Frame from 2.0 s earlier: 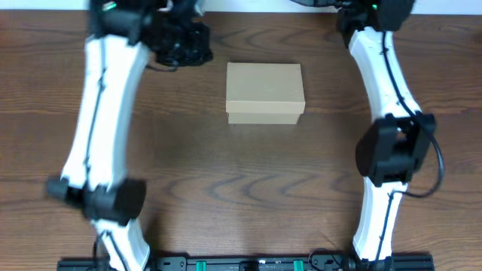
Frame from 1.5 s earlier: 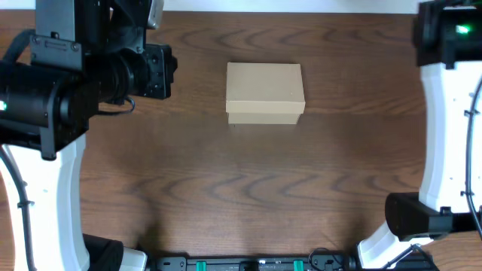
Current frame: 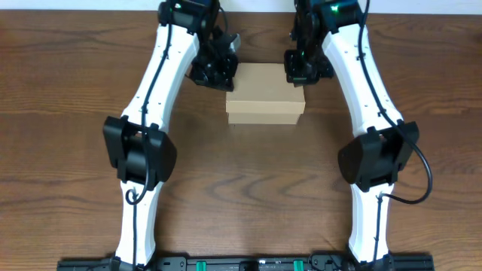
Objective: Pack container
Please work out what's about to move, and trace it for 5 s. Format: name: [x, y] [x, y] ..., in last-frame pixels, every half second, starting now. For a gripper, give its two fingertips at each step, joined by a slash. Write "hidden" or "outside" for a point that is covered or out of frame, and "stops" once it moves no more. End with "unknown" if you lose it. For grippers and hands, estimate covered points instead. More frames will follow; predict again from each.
robot's left gripper: [231, 89]/[232, 89] [239, 98]/[240, 98] [237, 111]/[237, 111] [211, 81]/[211, 81] [67, 32]/[101, 31] [44, 39]/[102, 35] stops
robot's right gripper: [296, 84]/[296, 84] [290, 106]/[290, 106] [290, 105]/[290, 105] [296, 56]/[296, 56] [385, 4]/[387, 5] [376, 2]/[420, 14] [375, 6]/[419, 17] [375, 5]/[419, 17] [379, 14]/[425, 25] [387, 58]/[438, 67] [369, 125]/[413, 132]

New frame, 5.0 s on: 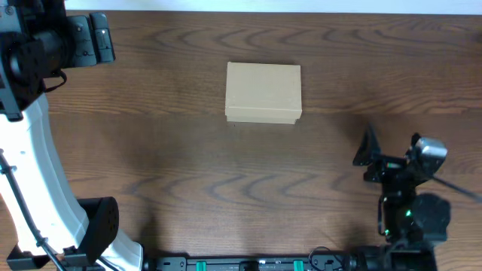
robot's left gripper: [44, 39]/[102, 35] [44, 39]/[102, 35] [44, 39]/[102, 35] [44, 39]/[102, 35] [44, 39]/[102, 35] [38, 64]/[98, 59] outside/[62, 44] [27, 132]/[88, 118] [65, 147]/[118, 138] stops
robot's right gripper: [369, 125]/[413, 132] [362, 140]/[398, 148] [361, 143]/[394, 152] [354, 147]/[386, 157] stops

